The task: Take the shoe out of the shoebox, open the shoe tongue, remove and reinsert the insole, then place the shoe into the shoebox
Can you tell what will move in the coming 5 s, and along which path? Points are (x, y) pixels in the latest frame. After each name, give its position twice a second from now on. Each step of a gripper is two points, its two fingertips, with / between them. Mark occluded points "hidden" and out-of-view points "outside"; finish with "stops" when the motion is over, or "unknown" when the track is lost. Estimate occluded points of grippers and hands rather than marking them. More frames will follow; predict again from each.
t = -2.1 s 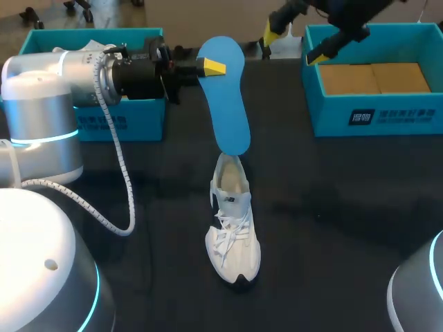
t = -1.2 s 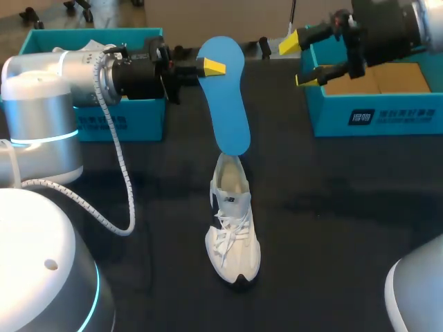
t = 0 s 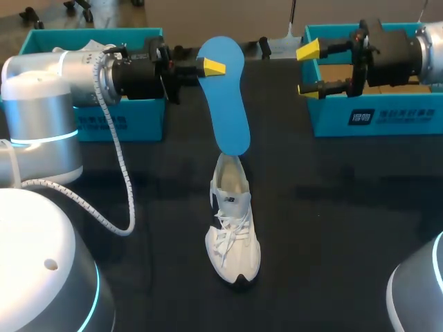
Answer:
black and blue insole: (226, 93) (224, 79) (225, 68) (221, 65) (217, 61) (215, 62) (213, 66) (211, 70) (218, 71) (225, 73) (232, 74)
robot's left gripper: (225, 72)/(225, 70) (222, 67)/(222, 66) (228, 65)/(227, 66) (221, 62)/(221, 64) (221, 64)/(221, 66) (217, 63)/(217, 65) (212, 67)/(212, 69) (214, 69)/(214, 71) (217, 73)/(217, 75) (225, 75)/(225, 77) (234, 73)/(234, 75)
robot's right gripper: (297, 59)/(299, 89) (298, 59)/(299, 90) (298, 59)/(299, 90) (297, 59)/(299, 90) (298, 59)/(299, 90) (298, 59)/(299, 89) (298, 59)/(299, 90) (298, 59)/(299, 90) (291, 62)/(293, 93) (260, 65)/(266, 96) (244, 74)/(248, 97)

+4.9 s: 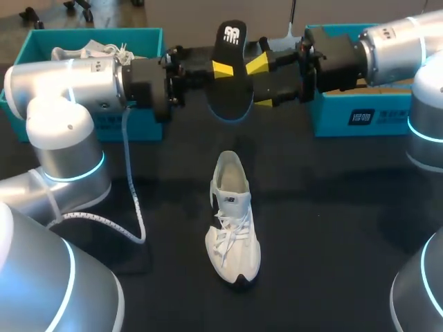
black and blue insole: (230, 74) (237, 75) (239, 74) (239, 74) (240, 74) (245, 75) (252, 74) (254, 68) (251, 61) (250, 60) (249, 64)
robot's left gripper: (233, 73)/(233, 75) (239, 74)/(239, 76) (242, 73)/(242, 74) (242, 72)/(242, 74) (239, 68)/(239, 79) (216, 57)/(214, 89) (192, 68)/(191, 107) (185, 90)/(181, 133) (185, 94)/(179, 135) (185, 94)/(179, 135) (184, 118)/(176, 156)
robot's right gripper: (246, 73)/(251, 98) (239, 81)/(241, 94) (235, 84)/(237, 93) (234, 88)/(235, 90) (233, 86)/(233, 87) (241, 87)/(241, 89) (246, 86)/(246, 87) (248, 93)/(249, 93) (245, 89)/(245, 89) (244, 88)/(244, 88) (244, 95)/(244, 95)

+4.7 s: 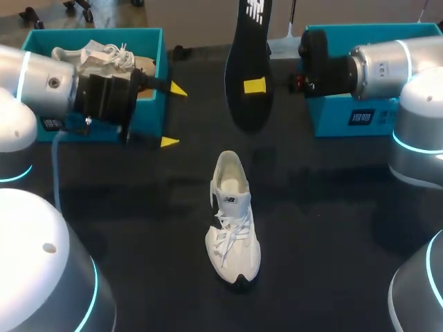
black and blue insole: (250, 60) (248, 67) (246, 73) (244, 81) (241, 92) (240, 96) (240, 102) (239, 109) (238, 114) (233, 117) (229, 123)
robot's left gripper: (185, 101)/(178, 141) (184, 130)/(176, 168) (189, 150)/(182, 186) (199, 161)/(194, 196) (206, 163)/(203, 196) (213, 163)/(209, 195) (208, 165)/(204, 197) stops
robot's right gripper: (244, 91)/(244, 91) (242, 104)/(242, 103) (241, 105)/(240, 104) (240, 114)/(239, 113) (236, 124)/(235, 123) (235, 124)/(235, 124) (232, 136)/(232, 136) (235, 143)/(235, 142) (233, 143)/(233, 142) (227, 144)/(227, 143) (226, 151)/(225, 150)

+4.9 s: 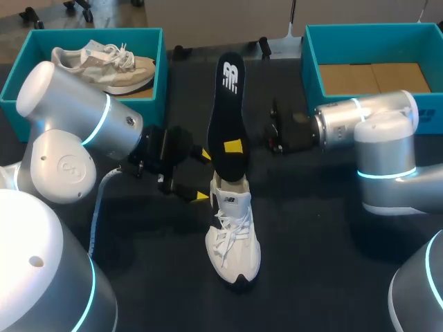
black and blue insole: (229, 121) (229, 130) (229, 138) (229, 144) (228, 149) (228, 149) (229, 152) (229, 164) (229, 169) (230, 169) (230, 175)
robot's right gripper: (225, 148)/(225, 148) (224, 156)/(224, 155) (225, 167)/(225, 166) (225, 181)/(225, 180) (225, 181)/(225, 180) (224, 174)/(225, 171) (225, 167)/(225, 167) (227, 186)/(227, 185) (224, 186)/(225, 184) (228, 169)/(229, 167) (230, 175)/(231, 175)

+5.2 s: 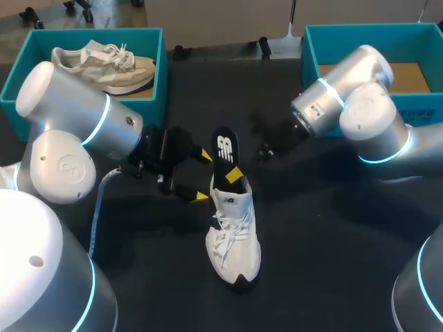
black and blue insole: (229, 178) (228, 186) (229, 188) (230, 192) (229, 197) (229, 196) (230, 197) (230, 203) (230, 199) stops
robot's right gripper: (229, 181)/(229, 181) (226, 192)/(227, 192) (227, 177)/(228, 177) (229, 188)/(229, 188) (226, 193)/(228, 192) (228, 176)/(230, 176) (231, 181)/(231, 181) (230, 192)/(230, 193) (227, 183)/(232, 183) (231, 176)/(233, 176) (231, 179)/(232, 179)

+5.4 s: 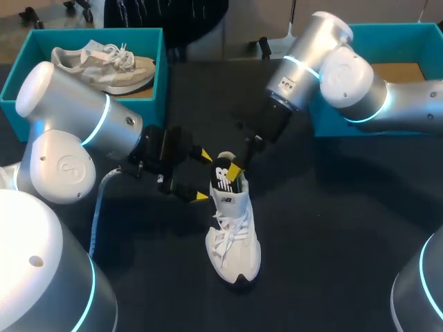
robot's left gripper: (208, 164)/(205, 197) (208, 164)/(205, 197) (208, 164)/(205, 197) (208, 164)/(205, 197) (208, 164)/(205, 197) (208, 164)/(205, 197) (194, 153)/(186, 186) (170, 137)/(161, 170) (147, 122)/(139, 156) (128, 105)/(123, 139) (126, 105)/(121, 139)
robot's right gripper: (230, 180)/(230, 180) (228, 180)/(231, 179) (229, 162)/(233, 160) (231, 137)/(232, 137) (236, 140)/(236, 140) (235, 137)/(235, 137) (245, 143)/(245, 143) (243, 166)/(243, 166) (236, 176)/(236, 176) (235, 176)/(235, 176) (233, 191)/(233, 191)

